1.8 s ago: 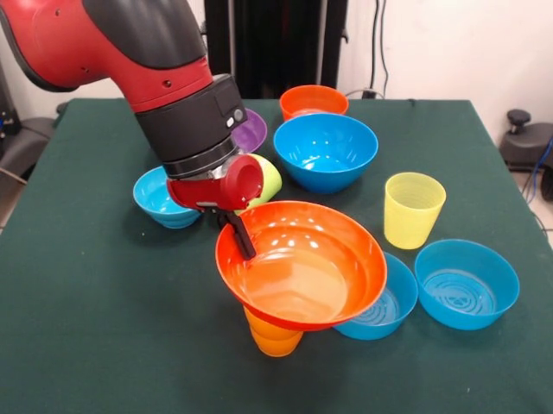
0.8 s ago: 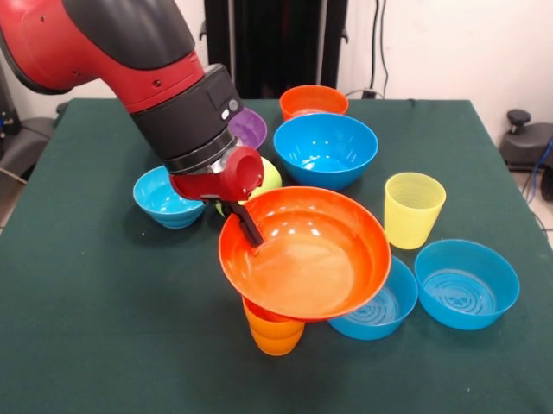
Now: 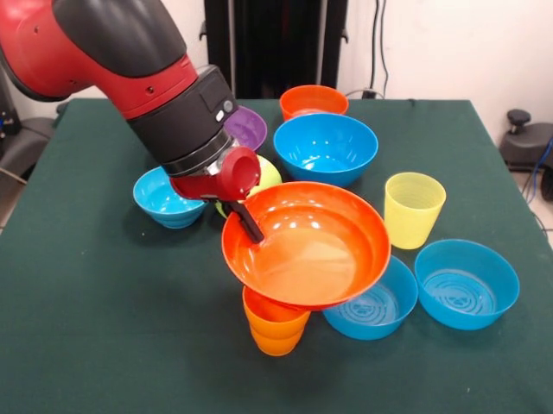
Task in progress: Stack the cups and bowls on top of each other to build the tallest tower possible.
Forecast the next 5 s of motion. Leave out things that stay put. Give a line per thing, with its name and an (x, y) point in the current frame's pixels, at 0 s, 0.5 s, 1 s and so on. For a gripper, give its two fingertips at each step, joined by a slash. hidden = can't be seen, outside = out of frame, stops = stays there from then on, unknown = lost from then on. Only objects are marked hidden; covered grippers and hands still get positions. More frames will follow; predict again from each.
large orange bowl: (306, 246) (292, 246) (281, 248) (278, 248) (278, 248) (279, 252) (292, 255) (296, 259) (296, 260) (292, 260) (291, 260)
gripper: (256, 243)/(256, 243) (244, 245)/(244, 245) (233, 245)/(233, 245) (232, 244)/(232, 244) (232, 244)/(232, 244) (233, 244)/(233, 244) (246, 245)/(246, 245) (251, 246)/(251, 246) (250, 247)/(250, 247) stops

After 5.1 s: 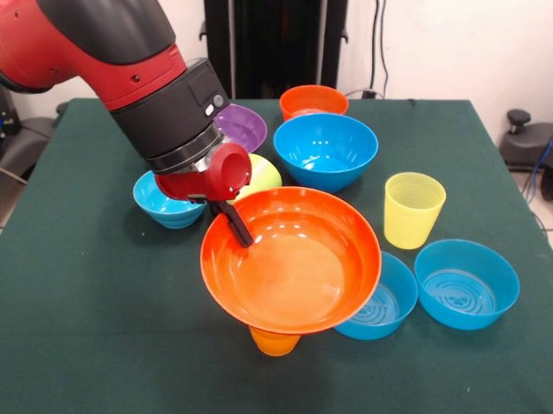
large orange bowl: (290, 260) (292, 269) (293, 273) stops
gripper: (245, 247)/(245, 247) (258, 246)/(234, 245) (252, 242)/(227, 241) (246, 237)/(220, 236) (258, 202)/(229, 200) (293, 145)/(260, 141) (269, 121)/(238, 111) (238, 108)/(208, 93) (275, 110)/(247, 97) (314, 126)/(288, 116) (334, 126)/(310, 117)

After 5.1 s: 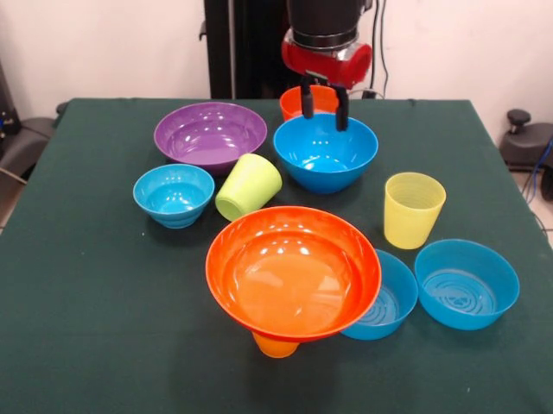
gripper: (339, 133)/(314, 124) (342, 165)/(320, 155) (344, 170)/(324, 159) (334, 163)/(315, 150) (322, 170)/(305, 157) (316, 177)/(299, 164) (318, 179)/(301, 166) (330, 157)/(313, 145) (345, 144)/(327, 133) (360, 148)/(341, 138) (355, 165)/(337, 153)

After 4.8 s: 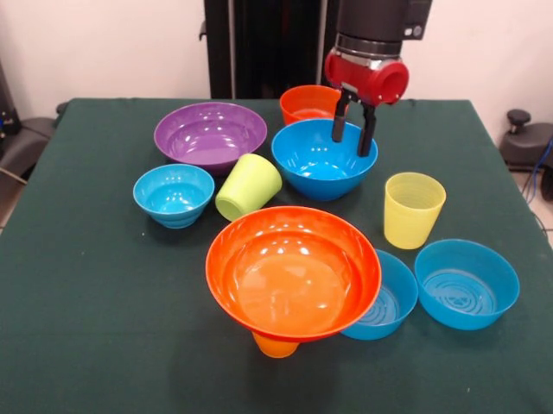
large deep blue bowl: (324, 160) (324, 160) (324, 160) (324, 160) (324, 160) (324, 160) (319, 155) (299, 152) (282, 152) (292, 141) (314, 116)
purple bowl: (210, 138) (210, 138) (210, 138) (210, 138) (210, 138) (210, 138) (210, 138) (196, 136) (186, 135) stops
light green cup: (249, 187) (249, 187) (249, 187) (249, 187) (249, 187) (249, 187) (249, 187) (243, 193) (239, 197) (243, 199) (247, 203)
gripper: (359, 156)/(340, 145) (354, 170)/(336, 158) (350, 178)/(333, 166) (362, 178)/(344, 167) (370, 183)/(351, 172) (366, 185)/(348, 174) (340, 186)/(323, 172) (317, 180)/(315, 178) (304, 180)/(303, 179) (314, 164)/(314, 164) (342, 125)/(342, 125)

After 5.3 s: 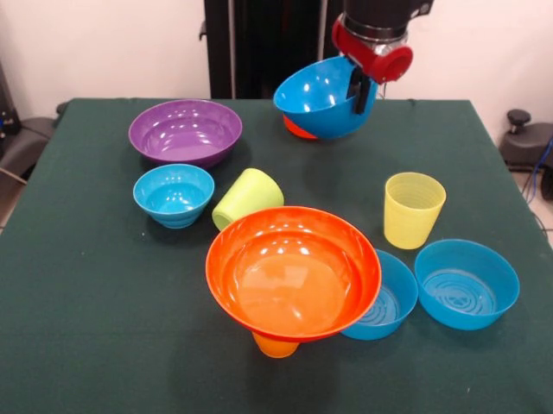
large deep blue bowl: (326, 97) (324, 94) (309, 84) (305, 55) (296, 62) (276, 96) (260, 127) (259, 137) (265, 153) (273, 151) (283, 164)
gripper: (354, 112)/(354, 112) (352, 110)/(352, 110) (338, 104)/(338, 104) (340, 76)/(340, 76) (330, 87)/(330, 87) (301, 132)/(301, 132) (280, 162)/(280, 162) (280, 173)/(280, 173) (289, 187)/(289, 187) (296, 176)/(296, 176) (314, 184)/(314, 184)

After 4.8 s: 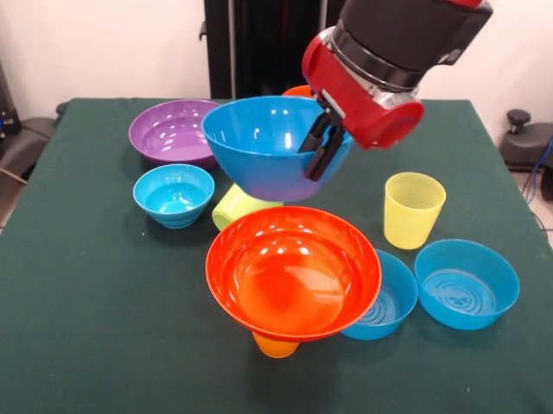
large orange bowl: (293, 273) (293, 273) (296, 269) (298, 261) (302, 262) (304, 268) (309, 264) (331, 267) (352, 269) (374, 271) (375, 271)
orange cup: (276, 314) (276, 314) (278, 313) (284, 311) (291, 312) (292, 315) (293, 311) (286, 304) (269, 302) (263, 303) (263, 303)
large deep blue bowl: (277, 148) (288, 181) (292, 208) (292, 227) (298, 240) (304, 244) (317, 243) (351, 252) (377, 257) (398, 259) (399, 259)
translucent blue bowl: (369, 293) (369, 293) (369, 293) (369, 293) (369, 293) (369, 293) (369, 293) (372, 292) (378, 296) stops
gripper: (307, 175)/(307, 175) (326, 212)/(326, 212) (329, 247)/(329, 247) (333, 267)/(333, 267) (345, 281)/(345, 281) (353, 284)/(353, 284) (364, 285)/(352, 271) (372, 294)/(345, 262) (373, 295)/(345, 263) (369, 297)/(340, 265) (373, 294)/(344, 262)

